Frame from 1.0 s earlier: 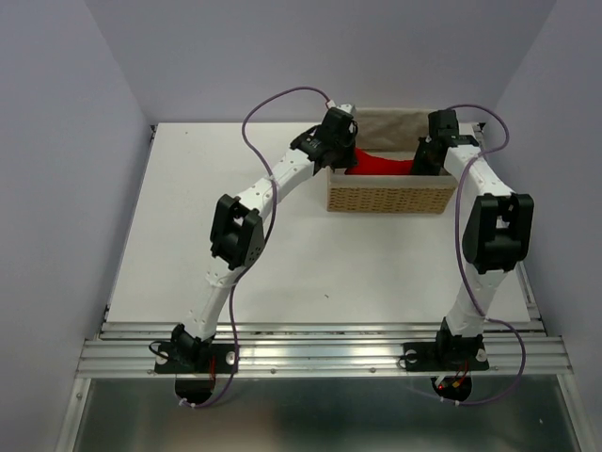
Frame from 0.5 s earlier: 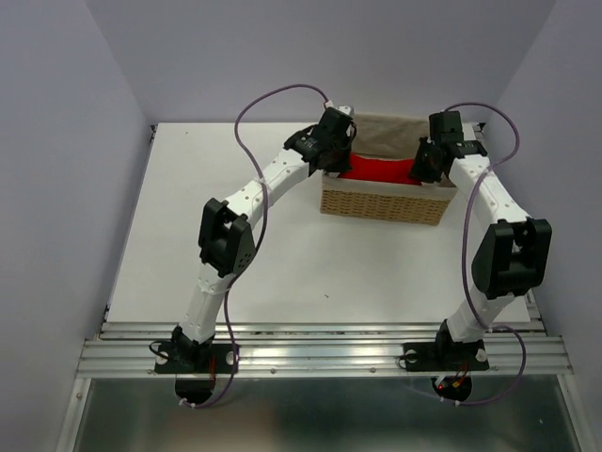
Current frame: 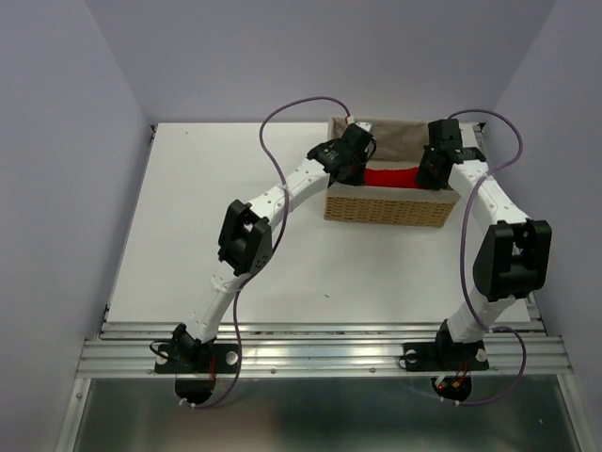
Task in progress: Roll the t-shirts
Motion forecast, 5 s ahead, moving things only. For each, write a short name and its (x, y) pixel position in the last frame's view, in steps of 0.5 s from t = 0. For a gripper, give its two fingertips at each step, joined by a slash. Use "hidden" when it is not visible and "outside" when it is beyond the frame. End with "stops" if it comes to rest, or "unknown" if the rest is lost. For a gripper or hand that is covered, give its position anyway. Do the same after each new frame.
rolled red t-shirt: (388, 179) (388, 186) (387, 190) stops
robot's left gripper: (359, 181)/(359, 181) (356, 192)/(356, 192) (356, 192)/(356, 192) (357, 194)/(357, 194) (348, 193)/(357, 196) (345, 183)/(361, 187) (345, 156)/(364, 159) (329, 149)/(349, 150) (297, 185)/(310, 184) (335, 222)/(344, 225) (344, 230)/(352, 233)
robot's right gripper: (421, 183)/(424, 184) (416, 195)/(419, 196) (417, 202)/(420, 203) (417, 202)/(420, 203) (413, 199)/(425, 201) (410, 177)/(437, 184) (407, 158)/(435, 168) (385, 155)/(408, 162) (377, 167)/(400, 171) (378, 186)/(401, 190) (378, 188)/(401, 192)

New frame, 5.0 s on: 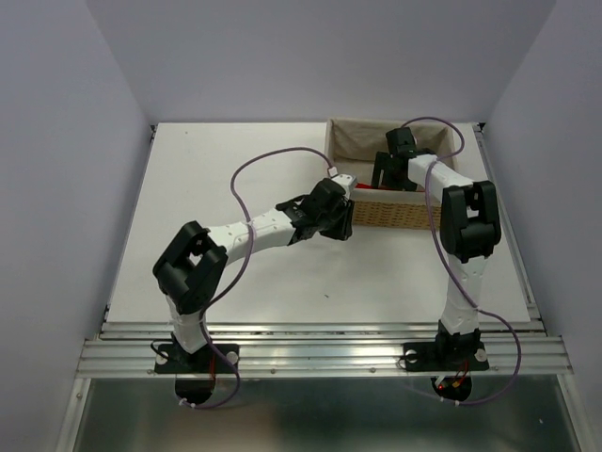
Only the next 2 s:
robot's left gripper: (344, 230)/(352, 233) (347, 229)/(355, 231) (347, 228)/(356, 231) (341, 199)/(354, 203) (297, 175)/(313, 178)
robot's right gripper: (378, 188)/(401, 192) (374, 192)/(398, 195) (375, 191)/(402, 194) (401, 143)/(432, 152) (443, 156)/(478, 172)

